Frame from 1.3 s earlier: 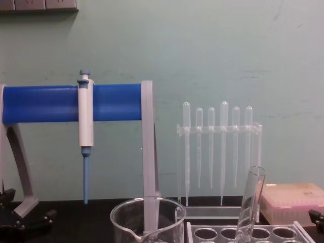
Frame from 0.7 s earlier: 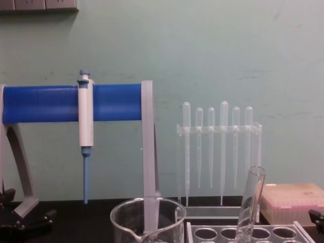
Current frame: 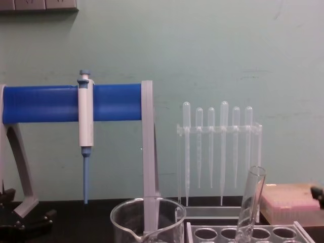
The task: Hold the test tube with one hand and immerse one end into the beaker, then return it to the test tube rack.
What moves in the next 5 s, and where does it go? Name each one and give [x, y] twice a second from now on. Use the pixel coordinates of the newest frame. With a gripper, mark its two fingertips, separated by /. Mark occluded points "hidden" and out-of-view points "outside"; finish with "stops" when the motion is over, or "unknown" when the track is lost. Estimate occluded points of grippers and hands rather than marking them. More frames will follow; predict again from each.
glass test tube: [245, 229] [245, 229] [245, 229] [245, 229] [245, 229] [246, 227] [246, 220] [244, 193] [242, 166] [241, 147] [241, 141]
robot's right gripper: [316, 192]/outside [313, 196]/outside [293, 237]/[298, 195] [251, 228]/[264, 196] [236, 226]/[252, 194] [238, 219]/[249, 198] [244, 211]/[248, 204] [245, 197]/[249, 190] [240, 148]/[243, 142] [238, 121]/[241, 116] [239, 119]/[241, 114]

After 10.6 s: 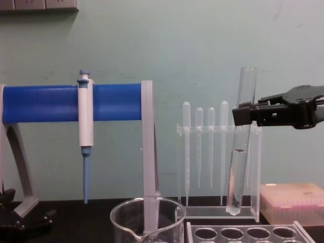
glass test tube: [241, 141] [237, 135] [189, 106] [176, 132] [163, 159] [153, 183] [153, 198] [152, 212] [155, 220] stops
robot's right gripper: [239, 119]/[242, 114] [236, 113]/[239, 109] [188, 81]/[191, 78] [157, 101]/[161, 98] [150, 135]/[154, 130] [147, 162]/[151, 156] [147, 180]/[152, 173] [146, 194]/[152, 187] [148, 202]/[154, 194] stops

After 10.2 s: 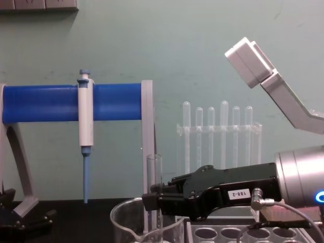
glass test tube: [155, 220] [155, 220] [155, 220] [155, 219] [161, 209] [191, 176] [220, 144] [244, 126] [248, 168] [247, 187] [245, 205]
robot's right gripper: [148, 202]/[154, 194] [148, 202]/[154, 194] [148, 202]/[154, 194] [148, 202]/[154, 194] [148, 193]/[154, 186] [151, 127]/[157, 122] [187, 80]/[191, 76] [248, 103]/[251, 98] [246, 148]/[249, 141] [245, 165]/[248, 159] [241, 187]/[245, 180]

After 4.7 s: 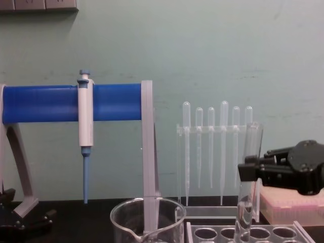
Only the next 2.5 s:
glass test tube: [247, 193] [244, 213] [244, 221] [242, 227] [239, 229] [239, 229]
robot's right gripper: [244, 174]/[247, 167] [239, 196]/[243, 189] [238, 199]/[242, 191] [234, 166]/[246, 149] [265, 107]/[296, 96] [285, 169]/outside

